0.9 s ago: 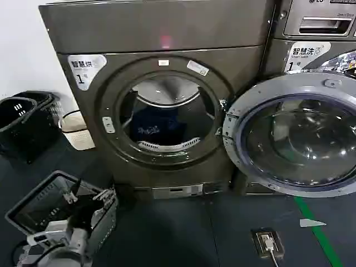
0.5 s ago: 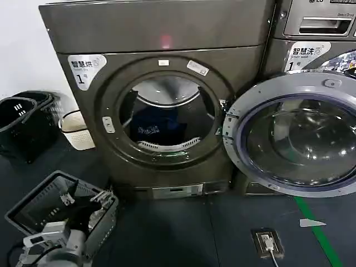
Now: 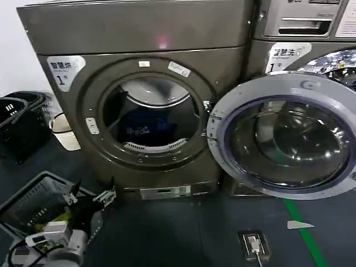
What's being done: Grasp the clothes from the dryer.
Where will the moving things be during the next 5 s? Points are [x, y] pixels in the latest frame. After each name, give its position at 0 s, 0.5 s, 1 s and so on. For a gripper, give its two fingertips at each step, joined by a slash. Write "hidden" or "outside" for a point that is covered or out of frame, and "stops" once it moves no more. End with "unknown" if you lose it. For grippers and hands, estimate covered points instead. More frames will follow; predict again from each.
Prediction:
dark blue printed garment: [146, 126] [137, 126] [138, 127] [138, 134] [135, 141] [131, 149] [129, 160] [130, 166] [131, 170] [132, 174] [132, 174]
robot's left gripper: [89, 180]/[113, 179] [93, 180]/[117, 179] [97, 177]/[121, 177] [100, 174]/[124, 175] [101, 174]/[125, 175] [102, 173]/[126, 174] [99, 172]/[123, 173] [97, 171]/[121, 172] [111, 148]/[132, 149] [130, 129]/[147, 131] [151, 133]/[162, 143]

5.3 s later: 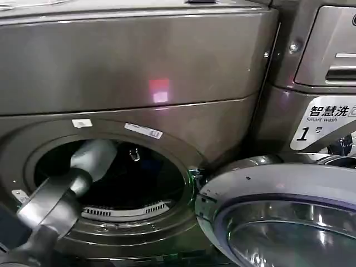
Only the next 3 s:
dark blue printed garment: [132, 174] [132, 175] [133, 175] [137, 172] [140, 168] [138, 167] [135, 169]
robot's left gripper: [148, 138]/[153, 151] [141, 157]/[142, 171] [142, 172]/[142, 172] [144, 169]/[144, 169] [166, 144]/[166, 144] [146, 117]/[146, 117] [129, 127]/[129, 127]

